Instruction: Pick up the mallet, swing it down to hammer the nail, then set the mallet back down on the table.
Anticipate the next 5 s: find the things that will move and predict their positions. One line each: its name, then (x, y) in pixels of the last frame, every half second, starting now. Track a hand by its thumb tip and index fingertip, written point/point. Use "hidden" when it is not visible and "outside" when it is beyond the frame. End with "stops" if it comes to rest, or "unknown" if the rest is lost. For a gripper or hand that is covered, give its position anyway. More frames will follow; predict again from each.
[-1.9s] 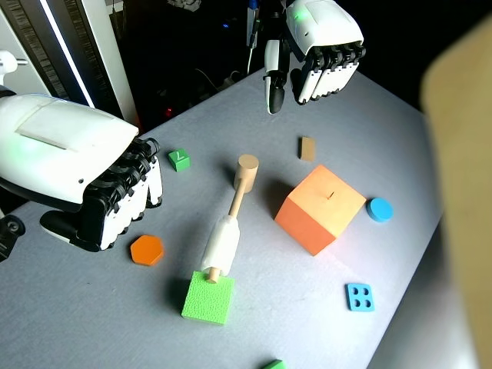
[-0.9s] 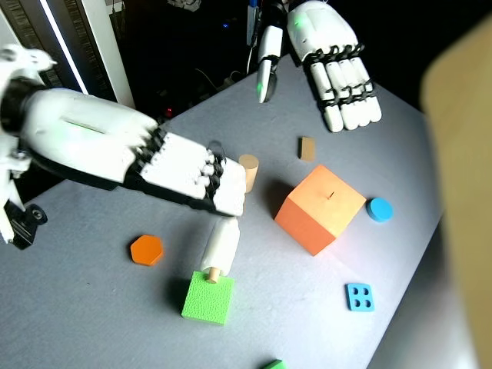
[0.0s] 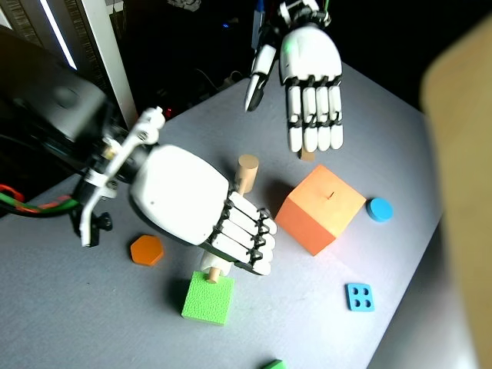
wooden mallet with white grip: (230, 221) (230, 221) (230, 221) (230, 221) (230, 221) (230, 221) (231, 220) (235, 220) (232, 215) (213, 213) (200, 211)
left robot hand: (215, 192)/(274, 228) (227, 201)/(273, 233) (234, 209)/(282, 234) (235, 211)/(282, 235) (231, 218)/(280, 244) (230, 220)/(280, 245) (229, 221)/(269, 242) (230, 220)/(258, 235) (227, 214)/(243, 224) (210, 208)/(219, 217) (197, 201)/(207, 215)
right robot hand: (248, 110)/(296, 150) (258, 121)/(303, 159) (264, 126)/(310, 163) (267, 131)/(314, 168) (261, 136)/(307, 173) stops

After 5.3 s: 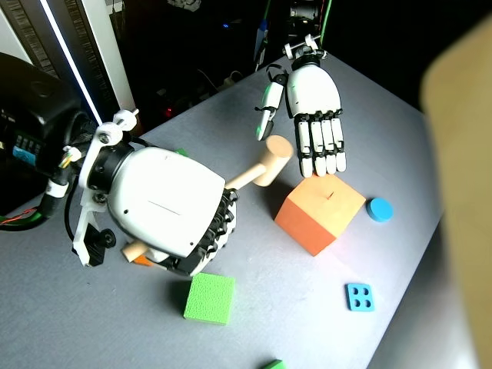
wooden mallet with white grip: (204, 204) (248, 216) (301, 204) (303, 214) (267, 224) (215, 211) (198, 212) (209, 205) (216, 209) (215, 219) (213, 224)
left robot hand: (201, 194)/(213, 212) (240, 201)/(255, 223) (296, 195)/(308, 209) (297, 205)/(309, 217) (262, 214)/(275, 230) (214, 201)/(231, 223) (197, 202)/(213, 220) (206, 198)/(217, 211) (211, 203)/(222, 214) (209, 206)/(234, 218) (207, 202)/(243, 216)
right robot hand: (259, 139)/(307, 176) (261, 140)/(307, 176) (260, 139)/(307, 176) (260, 139)/(307, 176) (260, 139)/(307, 176) (259, 139)/(308, 176) (263, 134)/(315, 171) (266, 122)/(321, 159) (260, 113)/(313, 153) stops

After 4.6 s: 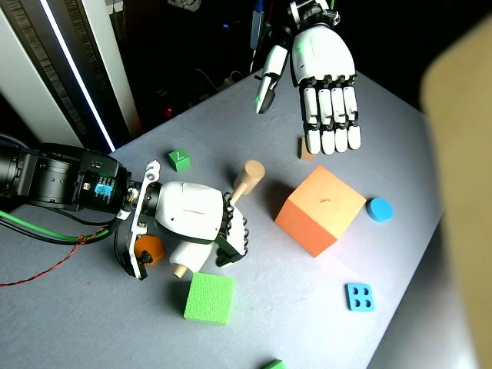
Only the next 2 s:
left robot hand: (209, 206)/(238, 218) (207, 201)/(245, 216) (190, 198)/(236, 221) (163, 196)/(217, 232) (148, 193)/(172, 219)
right robot hand: (259, 112)/(314, 152) (257, 112)/(311, 153) (257, 112)/(309, 154) (257, 112)/(306, 156) (262, 119)/(290, 127)

